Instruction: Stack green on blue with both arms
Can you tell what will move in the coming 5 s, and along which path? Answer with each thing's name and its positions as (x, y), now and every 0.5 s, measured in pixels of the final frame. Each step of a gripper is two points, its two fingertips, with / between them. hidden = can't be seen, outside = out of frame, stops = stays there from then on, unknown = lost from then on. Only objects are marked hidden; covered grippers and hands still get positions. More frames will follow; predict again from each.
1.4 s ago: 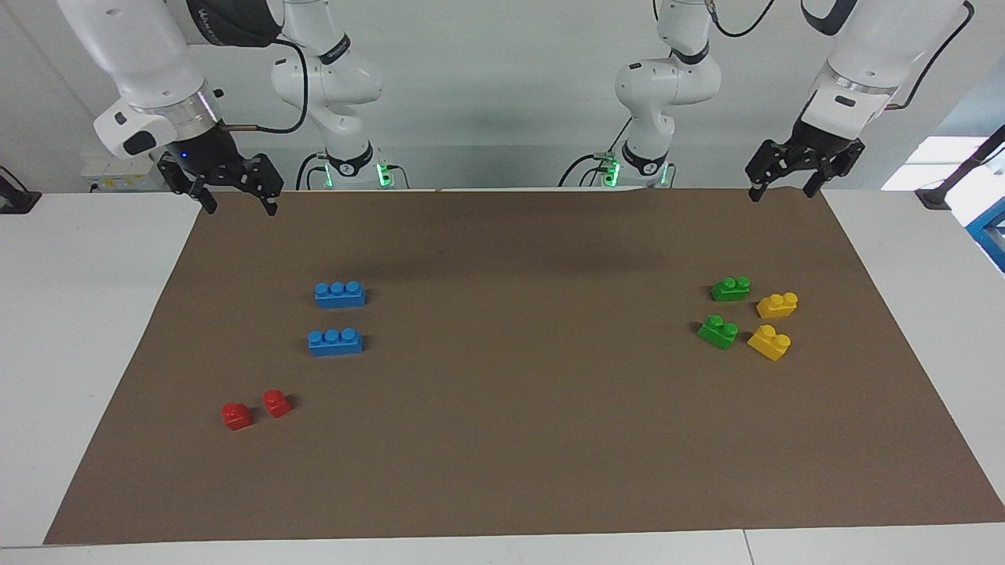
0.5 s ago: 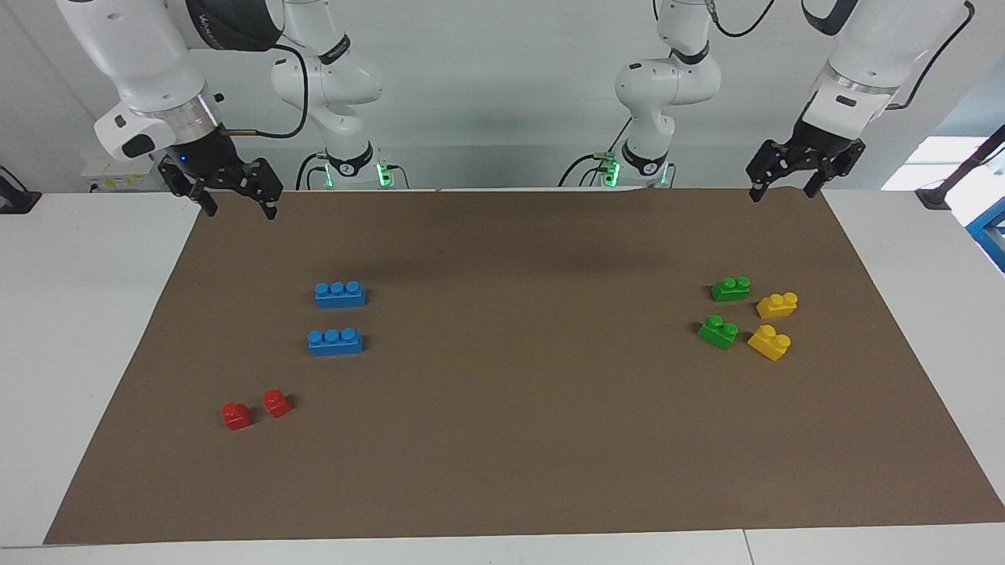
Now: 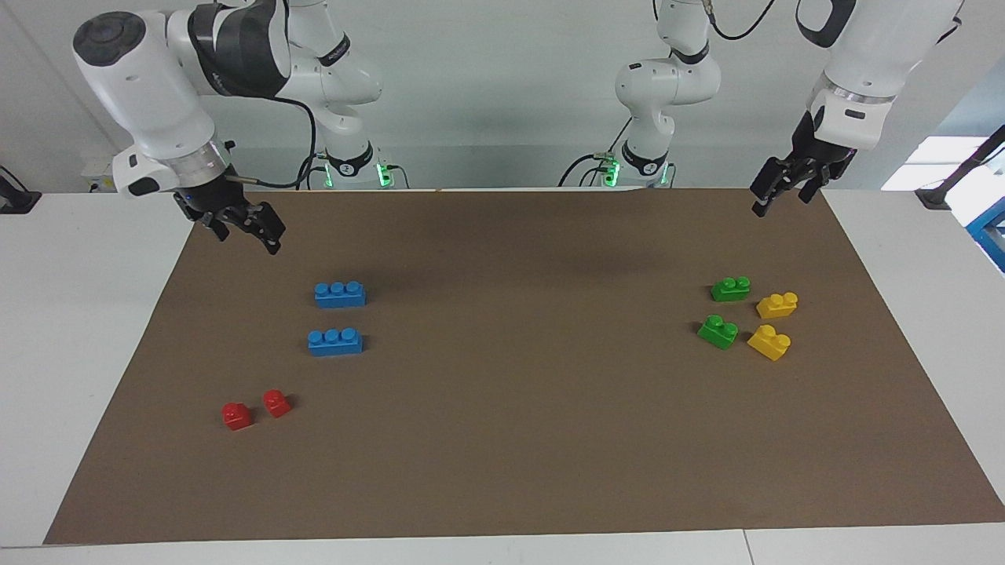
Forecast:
blue three-stud brick: (334, 342) (334, 342) (334, 342) (334, 342) (334, 342) (334, 342) (335, 342) (336, 342) (338, 341) (406, 314) (483, 296)
green two-stud brick: (718, 331) (718, 331) (718, 331) (718, 331) (718, 331) (718, 331) (718, 332) (718, 332) (720, 333) (720, 310) (694, 292)
robot's left gripper: (762, 212)/(804, 199) (758, 242)/(782, 218) (746, 279)/(758, 249) (734, 327)/(739, 294) (735, 341)/(738, 307) (731, 354)/(733, 320) (730, 355)/(733, 321) (727, 347)/(729, 335) (730, 348)/(732, 336) (738, 326)/(738, 313) (714, 302)/(710, 286)
robot's right gripper: (226, 238)/(274, 250) (269, 266)/(292, 296) (287, 287)/(290, 325) (296, 301)/(293, 340) (304, 312)/(304, 350) (312, 325)/(310, 363) (319, 330)/(318, 368) (329, 335)/(328, 361) (332, 338)/(333, 352) (389, 308)/(389, 324) (483, 291)/(484, 306)

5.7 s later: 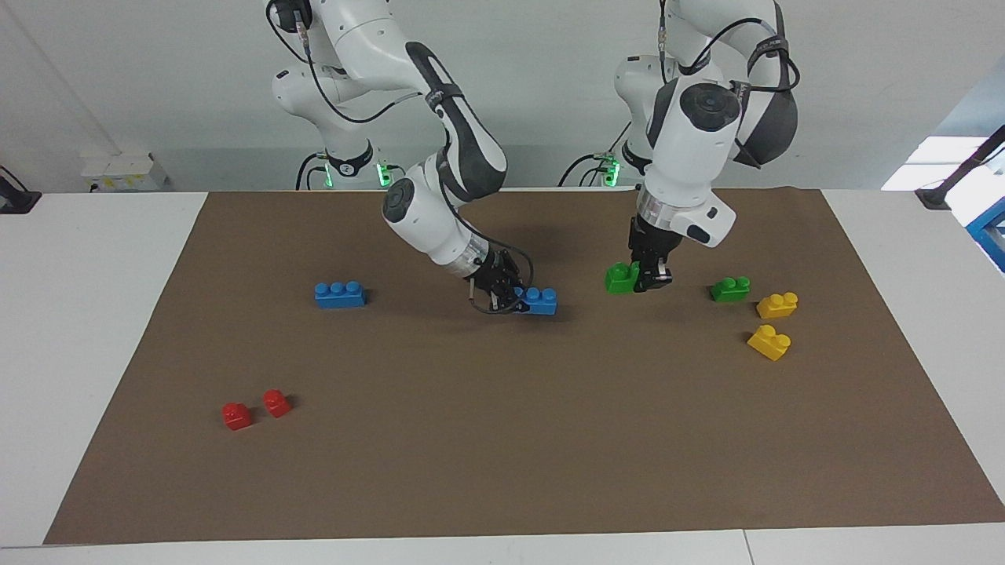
green two-stud brick: (623, 278) (588, 278) (563, 279) (551, 281) (547, 287) (545, 296) (543, 303) stops
robot's left gripper: (642, 290)/(637, 276) (592, 289)/(589, 276) (574, 291)/(570, 278) (563, 292)/(560, 279) (561, 297)/(558, 285) (560, 308)/(557, 296) (556, 315)/(554, 303) (555, 319)/(552, 306) (560, 327)/(553, 295) (567, 321)/(560, 289) (586, 315)/(580, 282)
robot's right gripper: (527, 295)/(527, 309) (528, 299)/(530, 312) (529, 305)/(531, 318) (529, 308)/(530, 321) (529, 310)/(529, 323) (529, 312)/(529, 325) (529, 312)/(529, 325) (529, 313)/(529, 326) (529, 313)/(529, 326) (527, 304)/(527, 332) (515, 305)/(515, 339)

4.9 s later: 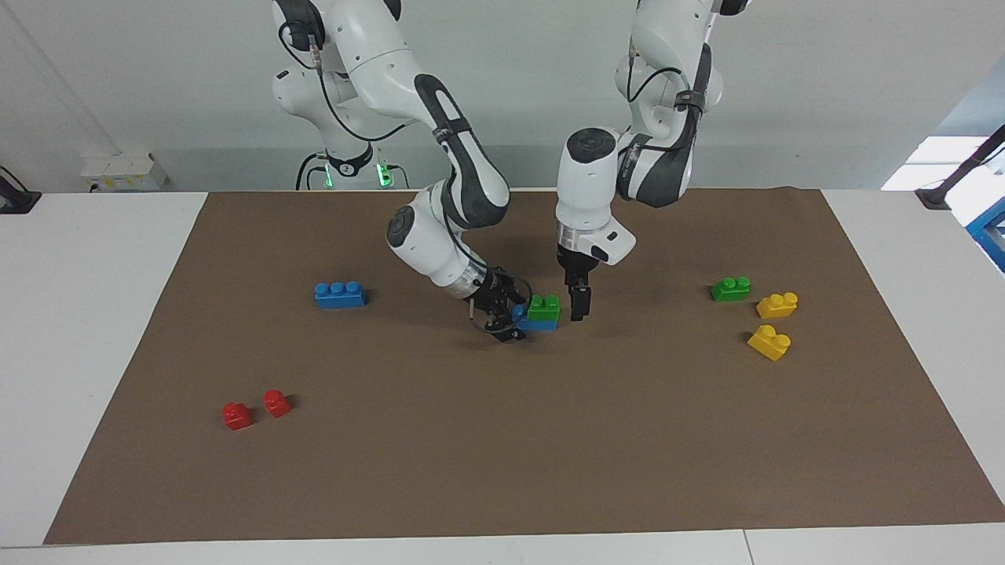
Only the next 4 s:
robot's left gripper: (578, 319)/(571, 287) (606, 303)/(606, 269) (678, 277)/(692, 246) (749, 232)/(777, 208) (779, 209)/(822, 195) (775, 206)/(819, 193) (779, 193)/(826, 182) (768, 190)/(818, 183) (770, 200)/(820, 194)
robot's right gripper: (523, 305)/(523, 337) (461, 296)/(464, 334) (378, 282)/(383, 322) (344, 266)/(350, 304) (311, 255)/(328, 285) (272, 250)/(305, 269) (244, 249)/(290, 257) (227, 229)/(281, 229) (218, 216)/(275, 217)

